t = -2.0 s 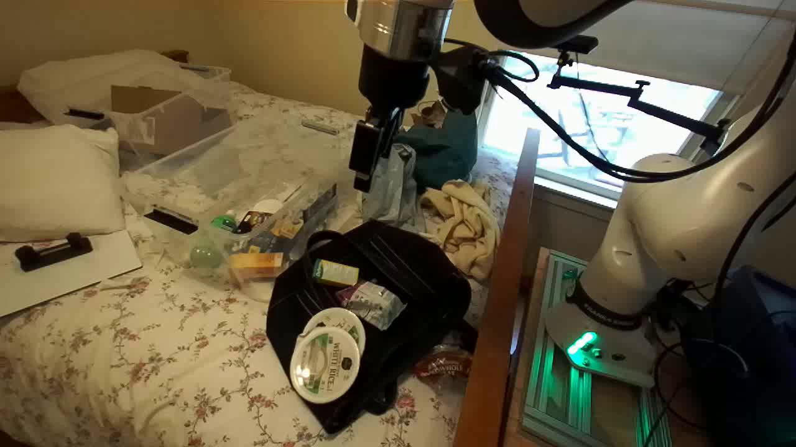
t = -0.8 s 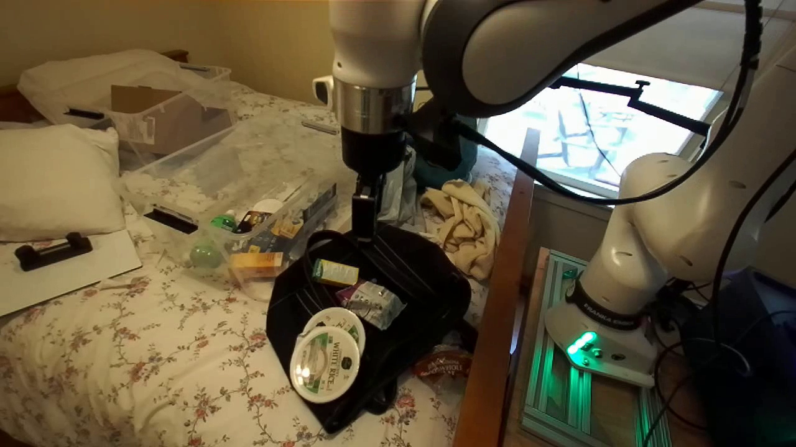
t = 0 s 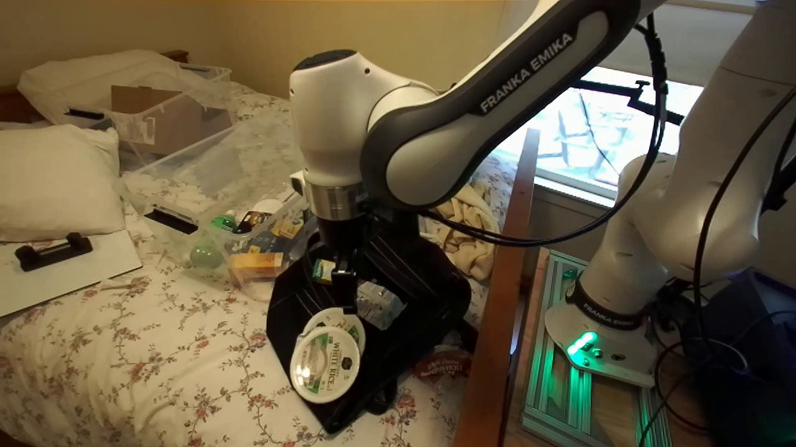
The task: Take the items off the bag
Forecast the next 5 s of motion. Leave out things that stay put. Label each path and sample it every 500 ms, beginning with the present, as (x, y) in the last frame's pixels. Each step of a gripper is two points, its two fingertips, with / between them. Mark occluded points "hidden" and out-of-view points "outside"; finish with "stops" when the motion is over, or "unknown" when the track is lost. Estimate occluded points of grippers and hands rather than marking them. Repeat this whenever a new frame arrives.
white rice bowl: (325, 364) (325, 364) (325, 364) (325, 364) (325, 364) (325, 364) (325, 364) (325, 364) (325, 364) (321, 370) (312, 382)
gripper: (357, 270)/(351, 308) (354, 298)/(348, 334) (353, 297)/(347, 334) (340, 313)/(331, 350) (339, 330)/(329, 366) (340, 333)/(327, 369) (332, 328)/(314, 365) (331, 323)/(311, 359) (337, 325)/(318, 360) (332, 340)/(317, 370) (319, 352)/(312, 368)

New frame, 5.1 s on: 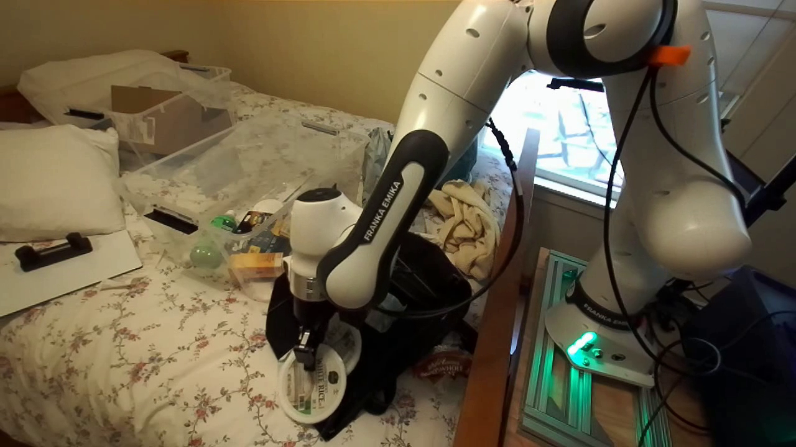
white rice bowl: (311, 384) (300, 391) (294, 392) (290, 392) (290, 392) (290, 392) (290, 392) (290, 392) (290, 393) (291, 394) (285, 402)
gripper: (317, 353)/(310, 368) (305, 361)/(299, 371) (301, 362)/(295, 372) (302, 350)/(296, 360) (313, 337)/(303, 350) (330, 332)/(314, 360) (320, 336)/(304, 367) (316, 351)/(301, 383) (314, 360)/(298, 391) (310, 365)/(293, 395) (306, 375)/(295, 394)

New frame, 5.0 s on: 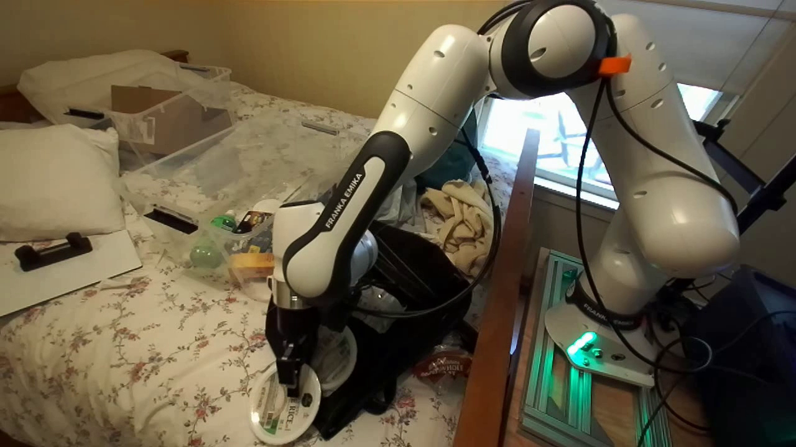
white rice bowl: (285, 402) (281, 413) (271, 407) (261, 400) (269, 402) stops
silver snack packet: (372, 308) (372, 310) (372, 312) (372, 313) (372, 321) (372, 324) stops
gripper: (306, 375)/(295, 394) (299, 384)/(293, 394) (289, 383)/(283, 391) (282, 371)/(275, 379) (280, 354)/(273, 360) (296, 345)/(287, 354) (322, 327)/(300, 352) (359, 305)/(335, 336) (377, 299)/(352, 330) (379, 305)/(356, 331) (372, 316)/(363, 327)

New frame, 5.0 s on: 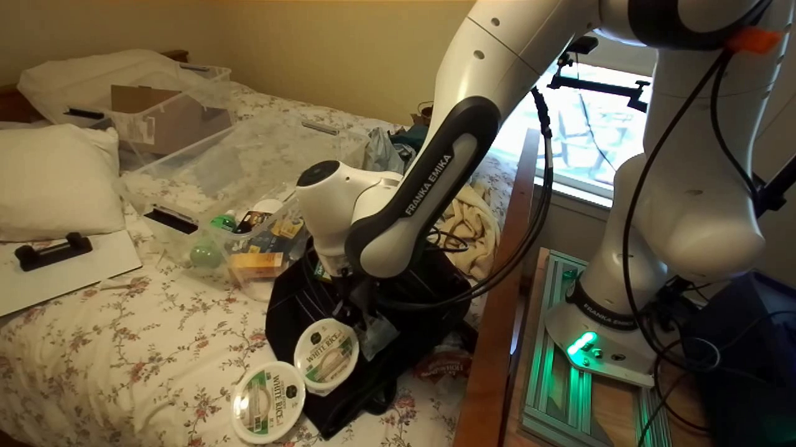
silver snack packet: (372, 330) (370, 329) (371, 296) (360, 275) (348, 255) (310, 200) (286, 184) (274, 173) (264, 202) (263, 222) (264, 236)
gripper: (372, 316)/(363, 327) (367, 317)/(366, 319) (366, 285)/(365, 286) (353, 263)/(352, 264) (347, 248)/(346, 249) (305, 185)/(304, 186) (278, 166)/(277, 167) (272, 160)/(271, 160) (262, 158)/(250, 162) (276, 150)/(243, 157) (287, 148)/(247, 157)

